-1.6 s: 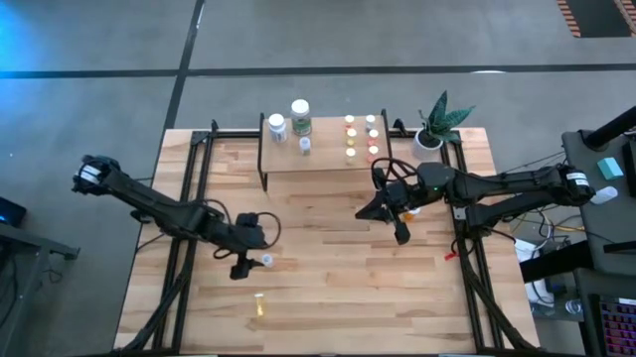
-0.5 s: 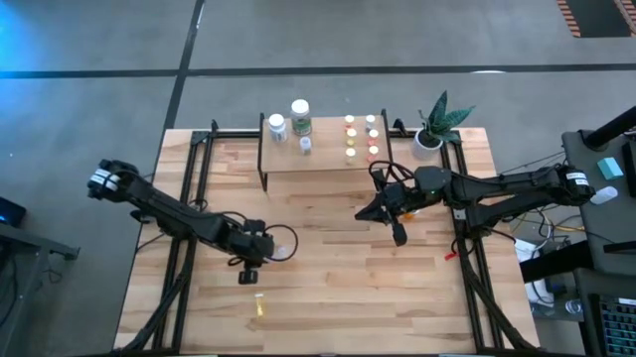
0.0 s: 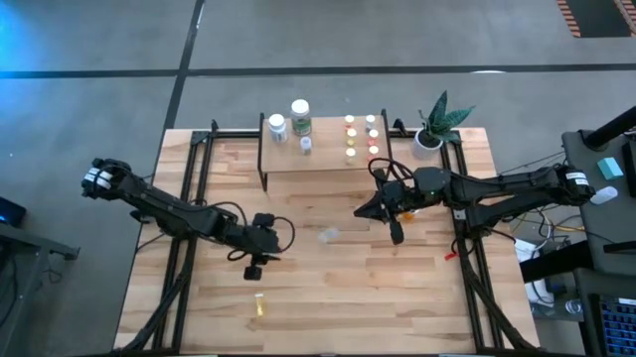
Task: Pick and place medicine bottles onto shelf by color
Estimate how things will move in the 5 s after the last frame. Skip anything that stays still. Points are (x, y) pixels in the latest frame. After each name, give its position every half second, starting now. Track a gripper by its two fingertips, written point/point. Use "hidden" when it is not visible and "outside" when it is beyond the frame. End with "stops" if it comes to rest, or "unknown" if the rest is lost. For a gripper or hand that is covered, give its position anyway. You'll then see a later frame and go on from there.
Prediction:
small white medicine bottle: (328, 235) (343, 229) (352, 225) (352, 224) (351, 227) (348, 229) (336, 228) (329, 233) (329, 234) (328, 234) (313, 220)
robot's left gripper: (281, 252)/(280, 259) (305, 228)/(301, 247) (301, 225)/(295, 246) (290, 221)/(285, 243) (291, 221)/(286, 243) (291, 222)/(286, 243) (297, 220)/(294, 241) (317, 220)/(315, 242) (325, 224)/(323, 244) (324, 230)/(323, 239) (313, 221)/(313, 230)
robot's right gripper: (354, 214)/(354, 214) (354, 219)/(354, 219) (362, 236)/(362, 231) (351, 233)/(354, 220) (351, 235)/(354, 222) (352, 235)/(354, 228) (336, 234)/(337, 225) (328, 240)/(329, 230) (327, 241)/(328, 231) (327, 241)/(327, 231) (330, 238)/(331, 224)

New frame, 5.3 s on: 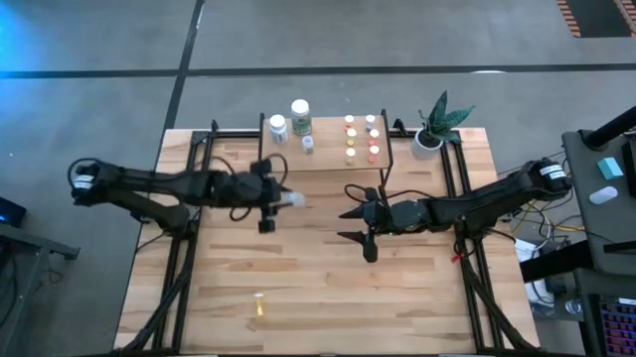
small white medicine bottle: (293, 199) (288, 180) (282, 161) (278, 153) stops
robot's left gripper: (291, 192)/(291, 201) (277, 156)/(279, 164) (280, 149)/(281, 158) (277, 146)/(278, 154) (276, 144)/(278, 156) (273, 136)/(275, 150) (261, 133)/(265, 149) (265, 161)/(266, 177) (272, 193)/(270, 209) (281, 198)/(279, 213) (282, 198)/(278, 213)
robot's right gripper: (338, 232)/(339, 218) (338, 236)/(339, 222) (338, 237)/(339, 223) (339, 239)/(340, 225) (339, 239)/(340, 225) (339, 239)/(340, 225) (353, 228)/(355, 214) (390, 216)/(397, 205) (389, 218)/(395, 207) (389, 223)/(393, 211) (388, 218)/(393, 206)

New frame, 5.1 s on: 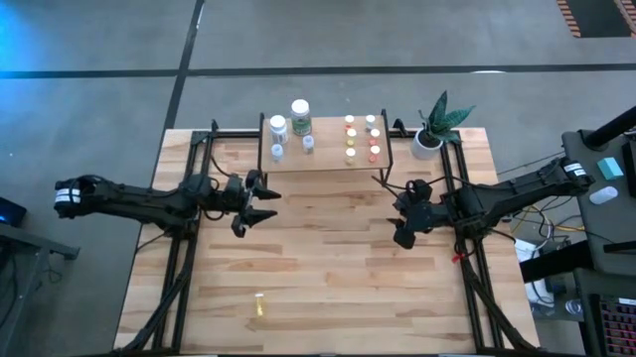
robot's right gripper: (388, 219)/(393, 206) (393, 225)/(398, 213) (400, 231)/(406, 219) (404, 235)/(410, 224) (409, 234)/(413, 227) (409, 237)/(413, 227) (410, 228)/(420, 210) (406, 212)/(417, 196) (409, 217)/(419, 202) stops

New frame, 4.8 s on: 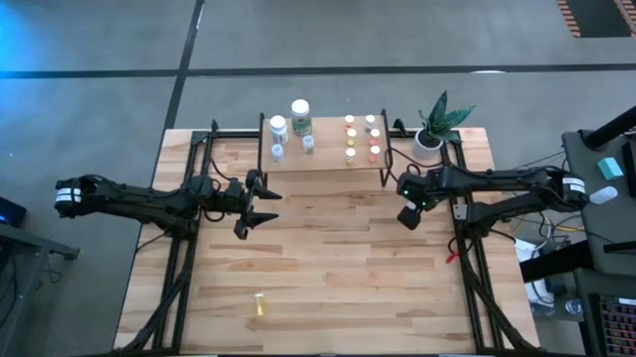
orange pill bottle with white cap: (409, 211) (409, 211) (399, 217) (373, 227) (344, 215) (333, 199) (332, 178) (333, 161) (333, 142) (326, 132) (327, 130)
robot's right gripper: (407, 214)/(417, 201) (408, 214)/(414, 205) (397, 224)/(402, 216) (375, 232)/(377, 222) (347, 221)/(348, 209) (334, 205)/(336, 192) (333, 183)/(336, 171) (334, 165)/(338, 154) (334, 148)/(338, 136) (327, 136)/(331, 125) (329, 133)/(334, 123)

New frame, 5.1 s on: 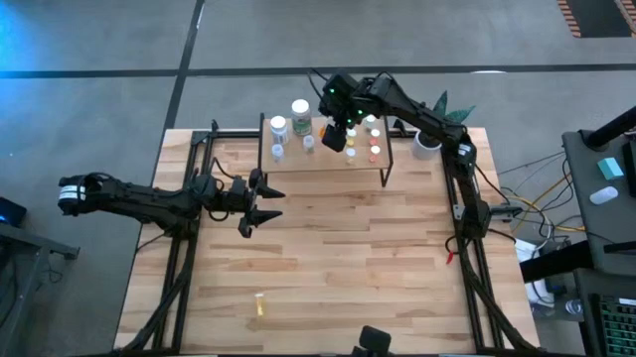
robot's left gripper: (285, 196)/(283, 212) (285, 196)/(283, 212) (285, 196)/(283, 212) (285, 196)/(283, 212) (285, 196)/(283, 212) (285, 197)/(283, 212) (285, 197)/(282, 212) (289, 200)/(288, 214) (269, 225)/(270, 237) (259, 258)/(260, 272) (264, 274)/(265, 290)
robot's right gripper: (329, 134)/(334, 123) (332, 135)/(337, 124) (333, 139)/(337, 129) (329, 139)/(335, 125) (332, 132)/(340, 116) (343, 139)/(349, 122) (351, 175)/(354, 156) (371, 201)/(373, 183) (380, 217)/(380, 199) (375, 219)/(375, 201) (370, 225)/(370, 207)

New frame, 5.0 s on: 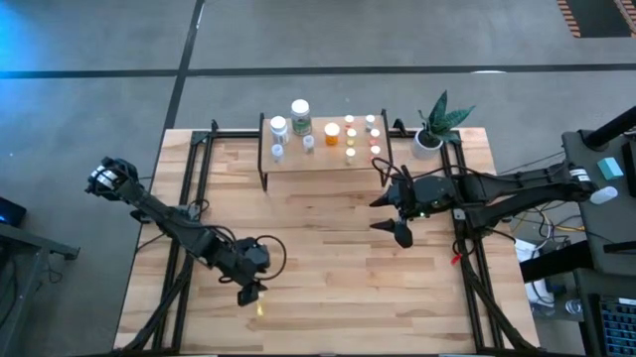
slim yellow vial with white cap: (259, 304) (259, 304) (259, 304) (259, 304) (259, 304) hidden hidden (260, 304) (281, 268) (307, 222) (328, 185)
robot's left gripper: (264, 274)/(265, 290) (266, 275)/(266, 291) (267, 281)/(266, 298) (258, 271)/(264, 285) (253, 281)/(262, 292) (250, 296)/(260, 306) (250, 304)/(261, 314) (252, 303)/(256, 307) (277, 271)/(280, 276) (315, 215)/(319, 220) (334, 169)/(338, 174)
robot's right gripper: (370, 225)/(370, 207) (368, 229)/(368, 211) (368, 229)/(368, 211) (368, 229)/(368, 211) (368, 229)/(368, 211) (368, 232)/(368, 214) (371, 243)/(370, 224) (372, 249)/(370, 229) (371, 249)/(369, 229) (369, 249)/(366, 228) (382, 258)/(375, 236)

